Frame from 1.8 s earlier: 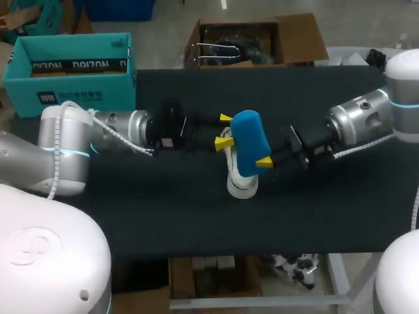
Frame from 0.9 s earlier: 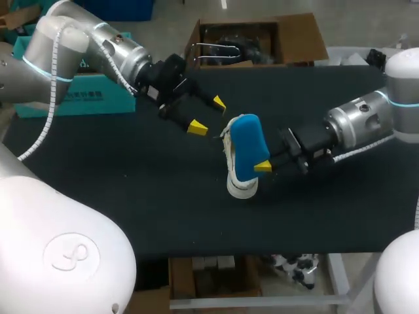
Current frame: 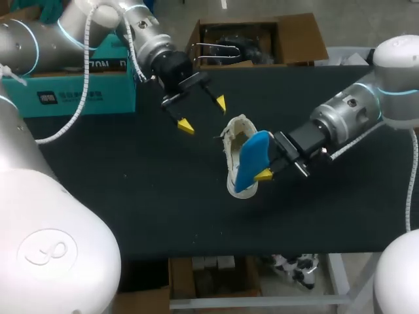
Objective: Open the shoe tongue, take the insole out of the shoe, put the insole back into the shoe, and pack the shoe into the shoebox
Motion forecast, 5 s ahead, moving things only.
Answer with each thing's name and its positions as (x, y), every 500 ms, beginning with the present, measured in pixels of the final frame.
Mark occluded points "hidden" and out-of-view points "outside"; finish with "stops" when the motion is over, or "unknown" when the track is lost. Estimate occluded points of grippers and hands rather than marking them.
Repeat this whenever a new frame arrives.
blue and cream insole: (253, 160) (265, 164) (266, 164) (263, 162) (258, 157) (254, 154) (254, 150) (253, 147) (244, 151) (240, 150) (240, 149)
robot's left gripper: (207, 116) (207, 116) (205, 116) (206, 116) (204, 116) (201, 134) (202, 137) (217, 147) (216, 148) (217, 152) (218, 151)
robot's right gripper: (258, 176) (269, 180) (269, 181) (269, 181) (262, 173) (261, 169) (267, 167) (261, 160) (255, 166) (250, 163) (248, 164)

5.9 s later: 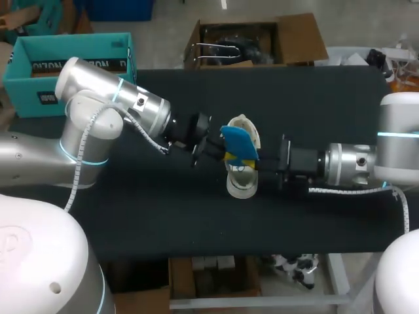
blue and cream insole: (240, 147) (244, 154) (239, 154) (235, 154) (235, 155) (237, 157) (239, 157) (239, 156) (238, 156) (239, 155) (241, 156)

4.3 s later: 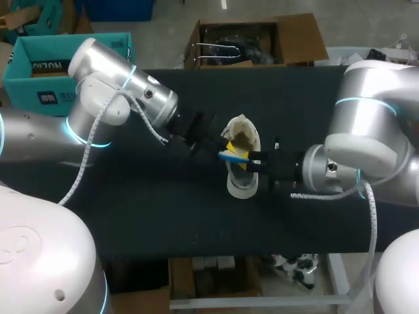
blue and cream insole: (238, 154) (241, 156) (242, 156) (243, 156) stops
robot's left gripper: (231, 151) (235, 152) (234, 154) (237, 156) (236, 157) (236, 155) (241, 155) (237, 156) (238, 157) stops
robot's right gripper: (244, 162) (249, 164) (250, 163) (251, 164) (253, 166) (253, 162) (254, 162) (255, 164) stops

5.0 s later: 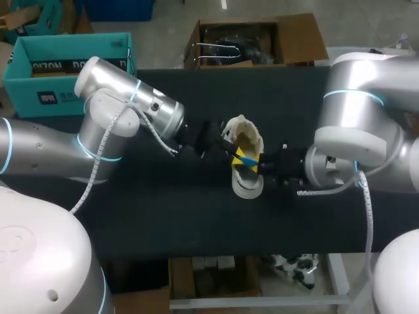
robot's left gripper: (240, 157) (240, 159) (229, 151) (213, 144) (192, 145) (175, 143) (170, 146) (171, 150) (165, 148) (188, 148) (207, 144)
robot's right gripper: (256, 166) (256, 166) (254, 173) (251, 178) (243, 174) (241, 176) (242, 179) (252, 165) (263, 158) (276, 155) (294, 155)

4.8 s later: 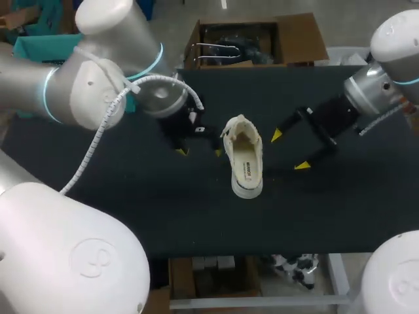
blue and cream insole: (244, 159) (244, 159) (244, 159) (243, 159) (236, 157) (219, 150) (200, 131) (160, 83) (108, 49) (96, 59) (84, 68)
white and black sneaker: (244, 156) (244, 156) (244, 156) (243, 156) (235, 154) (221, 146) (202, 127) (162, 78) (110, 43) (97, 54) (85, 64)
robot's left gripper: (200, 148) (222, 145) (227, 147) (231, 147) (223, 140) (210, 135) (191, 113) (149, 56) (88, 17) (56, 22) (56, 44)
robot's right gripper: (289, 153) (294, 154) (307, 155) (306, 151) (313, 158) (323, 155) (328, 153) (327, 156) stops

